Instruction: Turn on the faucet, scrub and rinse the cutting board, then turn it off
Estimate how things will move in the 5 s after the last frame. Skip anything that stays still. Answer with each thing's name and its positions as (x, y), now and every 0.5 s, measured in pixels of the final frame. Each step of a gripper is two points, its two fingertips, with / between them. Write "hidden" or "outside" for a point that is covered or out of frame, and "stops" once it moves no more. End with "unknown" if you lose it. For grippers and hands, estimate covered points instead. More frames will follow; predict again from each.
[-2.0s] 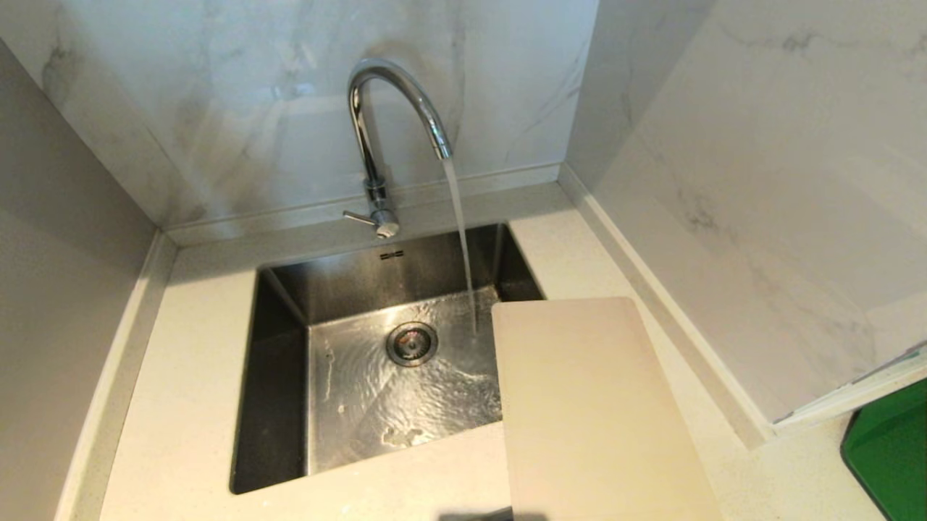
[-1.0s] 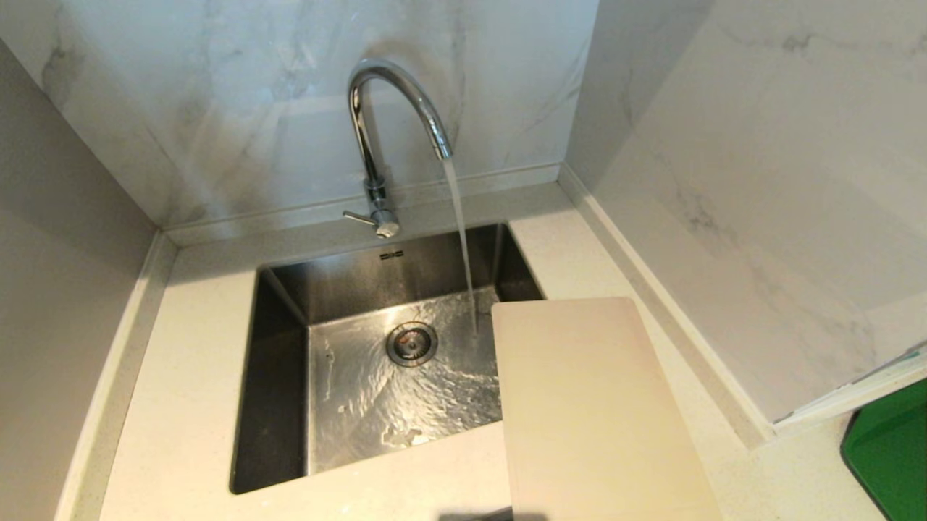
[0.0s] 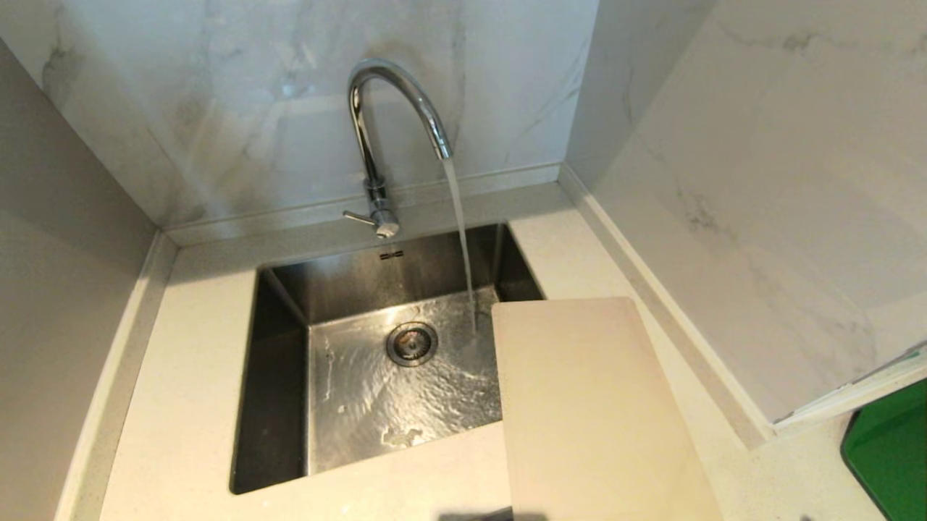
robot's right gripper: outside outside (917, 461)/(918, 460) (815, 468)/(815, 466) (760, 468)/(760, 467) (739, 494)/(741, 476) outside/(705, 481) outside/(684, 494) outside/(650, 497) outside/(629, 514) outside

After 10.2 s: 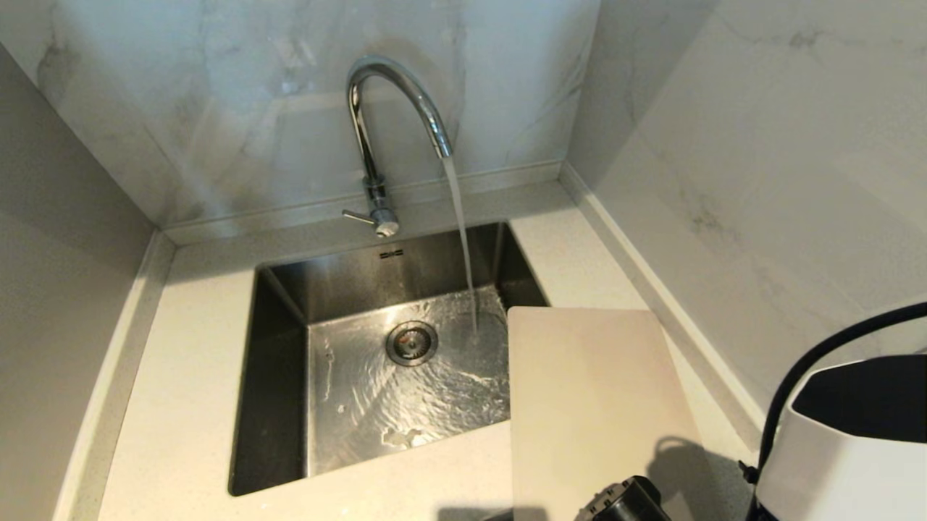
beige cutting board: (610, 439) (616, 432) (632, 422) (650, 411) (670, 402) (681, 395) (673, 389) (663, 383) (639, 368) (606, 357) (560, 365)
robot's right gripper: outside outside outside (690, 479)/(686, 464) (726, 434)/(721, 423) (737, 411)/(734, 399) (735, 410)/(732, 398) (732, 411)/(728, 399) (695, 389)/(690, 378) (681, 337)/(675, 328) (625, 352)/(619, 345)

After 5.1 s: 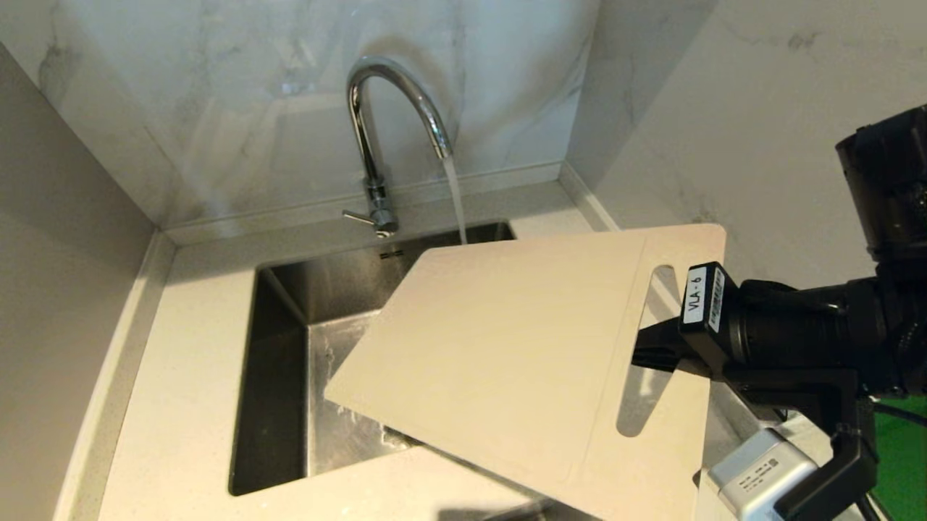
beige cutting board: (547, 368) (524, 379) (513, 347) (503, 316) (478, 323) (450, 322) (451, 325) (457, 324) (468, 329) (476, 319) (475, 307)
robot's right gripper: (626, 355)/(619, 348) (610, 361)/(603, 356) (601, 335)/(594, 332) (576, 299)/(569, 296) (542, 301)/(536, 298) (521, 304)/(516, 302) (520, 305)/(515, 303) (525, 306)/(519, 304) (536, 317)/(531, 315) (537, 306)/(532, 304) (534, 295)/(530, 292)

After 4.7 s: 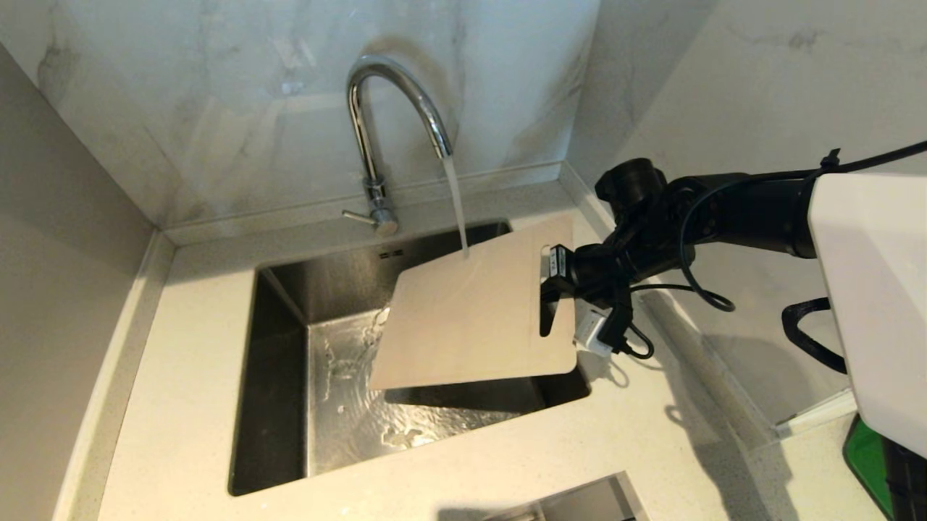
beige cutting board: (479, 310) (472, 304) (462, 301) (449, 300) (437, 299) (432, 303) (427, 307) (423, 311) (423, 317) (429, 325) (436, 333)
robot's right gripper: (540, 300)/(535, 298) (533, 295)/(529, 293) (524, 294)/(519, 292) (508, 294)/(504, 292) (500, 289)/(496, 287) (496, 290)/(492, 288) (497, 295)/(493, 293) (493, 293)/(489, 291) (495, 302)/(490, 300) (501, 308)/(496, 306) (511, 313)/(506, 311)

